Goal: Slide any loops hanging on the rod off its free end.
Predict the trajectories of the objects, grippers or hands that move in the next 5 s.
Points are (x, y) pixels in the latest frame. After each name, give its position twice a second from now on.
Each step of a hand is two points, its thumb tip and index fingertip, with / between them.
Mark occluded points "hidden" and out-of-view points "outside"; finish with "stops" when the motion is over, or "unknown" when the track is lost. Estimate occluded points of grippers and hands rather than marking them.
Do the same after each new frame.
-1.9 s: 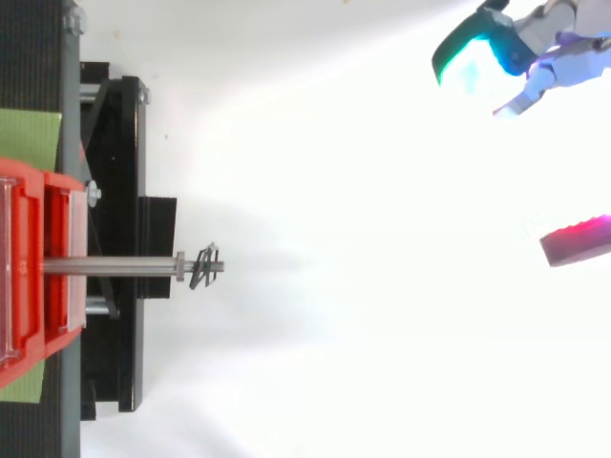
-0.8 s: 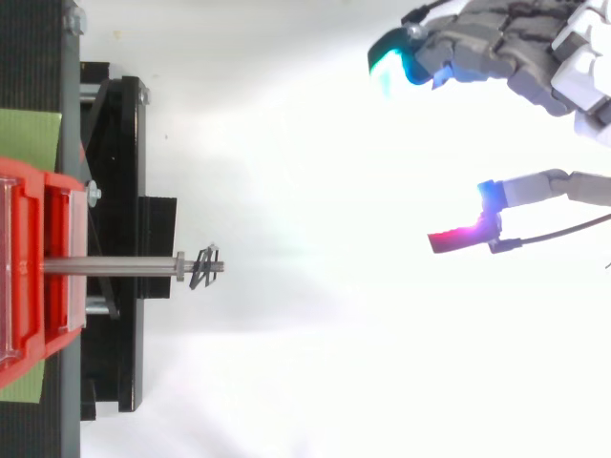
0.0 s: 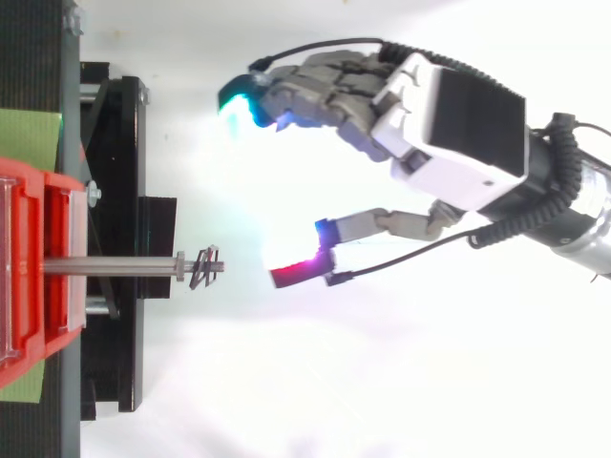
robot hand: (266, 252)/(230, 132) (227, 269)/(181, 146) (220, 302)/(174, 182) (212, 334)/(166, 218) (210, 346)/(169, 234) (198, 335)/(160, 244) (192, 330)/(153, 251) (197, 340)/(157, 260) (205, 342)/(166, 263) (219, 316)/(188, 248) (215, 317)/(181, 249)

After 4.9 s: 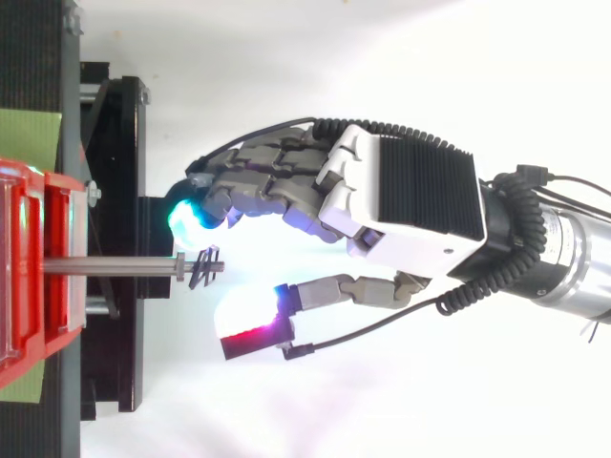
black rectangular loop: (199, 269) (198, 269) (198, 269) (199, 269) (202, 270) (216, 276) (249, 281) (280, 273) (301, 270) (322, 266) (327, 273)
black rectangular loop: (204, 264) (204, 264) (204, 265) (206, 268) (209, 273) (220, 278) (251, 282) (282, 276) (302, 271) (322, 267) (327, 274)
black rectangular loop: (211, 266) (211, 266) (211, 266) (214, 270) (218, 275) (223, 278) (250, 283) (285, 283) (300, 288) (316, 292) (312, 286)
robot hand: (218, 318)/(185, 247) (206, 316)/(166, 255) (207, 312)/(160, 259) (222, 295)/(180, 260) (229, 277)/(196, 267) (233, 279)/(202, 269) (259, 282)/(230, 273) (296, 282)/(271, 272) (313, 285)/(298, 273) (330, 287)/(324, 275) (336, 294)/(331, 279)

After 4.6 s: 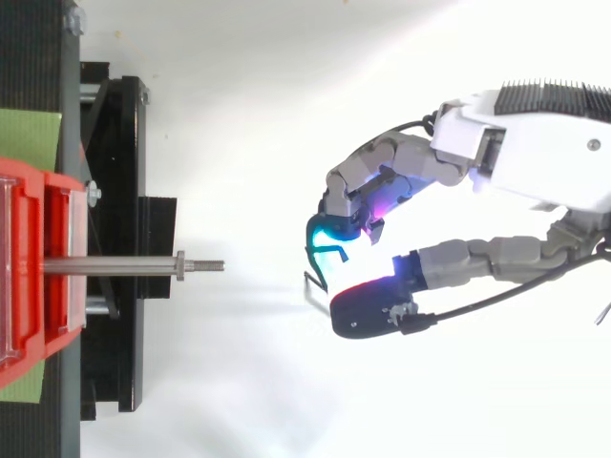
black rectangular loop: (327, 265) (327, 276) (328, 286) (328, 294) (327, 300) (326, 305) (324, 308) (326, 310) (319, 324) (315, 334) (314, 337)
black rectangular loop: (327, 266) (327, 276) (328, 286) (328, 294) (327, 300) (326, 305) (322, 306) (324, 311) (318, 327) (314, 337) (313, 340)
black rectangular loop: (319, 293) (310, 285) (301, 277) (296, 272) stops
robot hand: (333, 287)/(329, 275) (337, 296)/(331, 280) (341, 305)/(332, 286) (343, 312)/(333, 291) (342, 315)/(333, 295) (341, 319)/(332, 299) (342, 321)/(329, 301) (342, 338)/(330, 311) (335, 349)/(325, 329) (332, 356)/(322, 340) (332, 358)/(321, 343)

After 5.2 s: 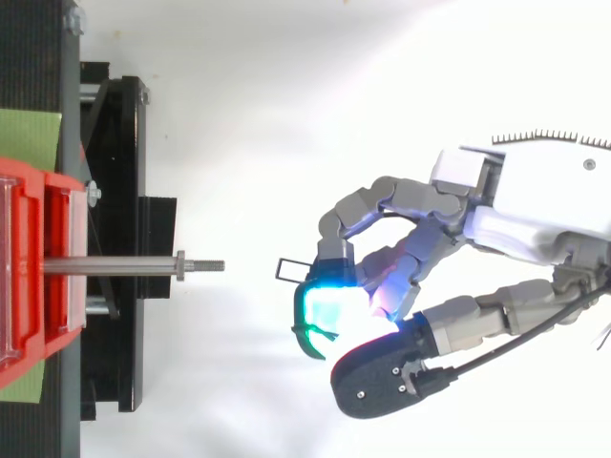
black rectangular loop: (314, 338) (309, 333) (305, 327) (303, 340) (301, 343) (297, 346) (296, 346) (296, 346) (296, 355) stops
black rectangular loop: (313, 341) (307, 337) (301, 334) (303, 340) (301, 343) (297, 346) (296, 346) (296, 346) (295, 356) stops
robot hand: (332, 358)/(321, 343) (327, 352)/(316, 337) (321, 346)/(312, 330) (319, 360)/(309, 342) (316, 364)/(306, 345) (314, 369)/(302, 349) stops

